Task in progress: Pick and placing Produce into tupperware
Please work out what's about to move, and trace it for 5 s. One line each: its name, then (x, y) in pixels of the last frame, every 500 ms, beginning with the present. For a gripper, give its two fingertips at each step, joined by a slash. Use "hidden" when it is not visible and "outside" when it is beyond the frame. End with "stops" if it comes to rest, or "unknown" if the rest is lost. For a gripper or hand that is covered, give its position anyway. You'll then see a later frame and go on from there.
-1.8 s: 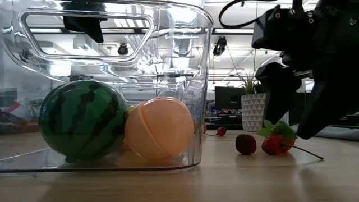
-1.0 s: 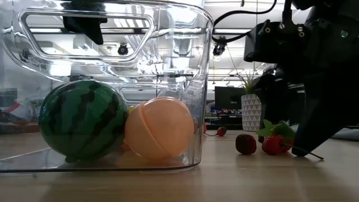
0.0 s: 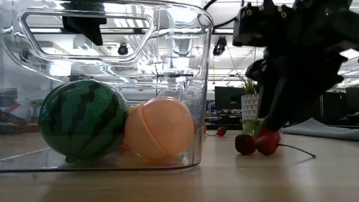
leafy red strawberry: (265, 133) (242, 133) (219, 133) (201, 133) (201, 133) (201, 133) (201, 133) (205, 135) (207, 126) (206, 85) (169, 29)
robot's left gripper: (99, 44)/(102, 26) (99, 44)/(102, 26) (99, 45)/(102, 27) (98, 45)/(101, 27) (97, 47)/(100, 30) (94, 51)/(96, 34) (92, 53)/(95, 37) (92, 53)/(95, 37) (92, 53)/(95, 37) (93, 53)/(95, 37) (101, 40)/(104, 21)
robot's right gripper: (270, 130)/(260, 127) (247, 93)/(243, 94) (197, 28)/(197, 32) (228, 95)/(229, 101) (210, 112)/(212, 116) (199, 137)/(202, 134) (195, 135)/(197, 133) (196, 135)/(198, 134) (202, 134)/(204, 133) (198, 85)/(201, 88) (162, 23)/(166, 36)

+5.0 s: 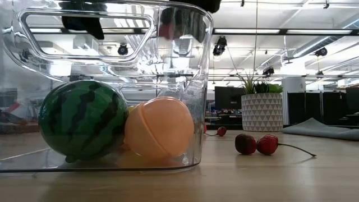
robot's left gripper: (101, 40)/(104, 21) (91, 26)/(93, 6) (89, 30)/(91, 12) (91, 37)/(92, 21) (99, 37)/(101, 23) (122, 79)/(129, 72) (131, 114)/(140, 110) (141, 115)/(151, 111) (141, 121)/(152, 118) (139, 130)/(149, 128) (141, 130)/(148, 129)
robot's right gripper: (162, 23)/(166, 36) (153, 23)/(158, 39) (225, 50)/(223, 63) (285, 48)/(269, 53) (281, 43)/(275, 54) (273, 54)/(279, 62) (283, 62)/(292, 67) (313, 67)/(323, 68) (324, 66)/(334, 68) (325, 66)/(333, 67) (327, 74)/(335, 74)

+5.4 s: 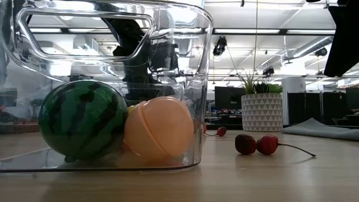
robot's left gripper: (143, 130)/(149, 129) (143, 130)/(146, 130) (148, 107)/(151, 106) (135, 24)/(136, 17) (114, 57)/(119, 45) (119, 37)/(128, 12) (101, 45)/(108, 25) (92, 55)/(96, 42) stops
robot's right gripper: (328, 75)/(335, 74) (327, 74)/(335, 73) (328, 74)/(336, 73) (329, 71)/(332, 70) (331, 53)/(335, 58) (341, 59)/(333, 64) (309, 89)/(287, 95) (280, 111)/(260, 112) (281, 143)/(261, 136) (277, 155)/(264, 149) (274, 154)/(266, 150)

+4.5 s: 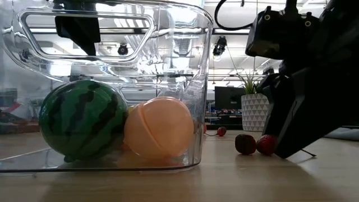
red cherry with stem: (268, 145) (267, 144) (254, 100) (210, 33) (171, 35) hidden hidden hidden hidden hidden hidden
robot's left gripper: (93, 56)/(97, 44) (93, 56)/(97, 44) (94, 56)/(97, 44) (97, 55)/(101, 44) (84, 60)/(89, 54) (83, 55)/(88, 49) (89, 59)/(92, 53) stops
robot's right gripper: (277, 155)/(264, 149) (274, 154)/(266, 150) (267, 121)/(264, 121) (215, 44)/(215, 49) (153, 35)/(155, 46) (191, 49)/(193, 65) (267, 87)/(245, 91) (263, 119)/(240, 118) (263, 143)/(242, 138) (249, 144)/(232, 138) (252, 159)/(235, 149)

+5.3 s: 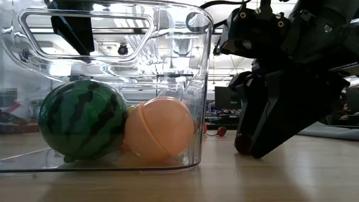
dark red stemless cherry: (245, 144) (243, 143) (225, 97) (200, 56) hidden hidden hidden hidden hidden hidden hidden
red cherry with stem: (222, 131) (222, 131) (222, 131) (222, 131) (222, 131) (222, 131) (222, 131) (222, 131) (222, 131) (221, 131) (217, 120)
robot's left gripper: (88, 59)/(91, 52) (89, 59)/(91, 52) (89, 59)/(92, 52) (93, 58)/(97, 52) (89, 59)/(94, 53) (86, 60)/(91, 55) (83, 60)/(86, 57) (86, 61)/(89, 59) (88, 62)/(92, 61) stops
robot's right gripper: (252, 158)/(239, 150) (247, 155)/(243, 152) (231, 74)/(230, 75) (175, 49)/(176, 53) (160, 58)/(166, 70) (220, 102)/(222, 100) (229, 125)/(226, 120) (226, 133)/(225, 131) (220, 134)/(219, 132) (220, 137)/(219, 136) (220, 133)/(221, 133)

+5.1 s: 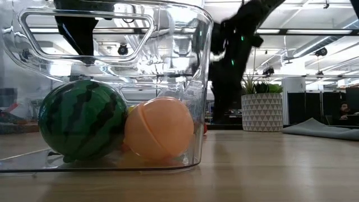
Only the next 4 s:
robot's left gripper: (90, 62)/(92, 61) (91, 58)/(96, 56) (84, 49)/(93, 44) (80, 59)/(86, 56) (107, 77)/(110, 74) (127, 87)/(125, 88) (143, 99)/(139, 101) (143, 111)/(139, 114) (148, 112)/(143, 115)
robot's right gripper: (215, 123)/(216, 123) (175, 45)/(176, 50) (151, 33)/(154, 49) (155, 7)/(163, 27) (186, 15)/(197, 24) (209, 32)/(220, 35) (217, 40)/(227, 41) (224, 34)/(233, 36) (225, 34)/(234, 36)

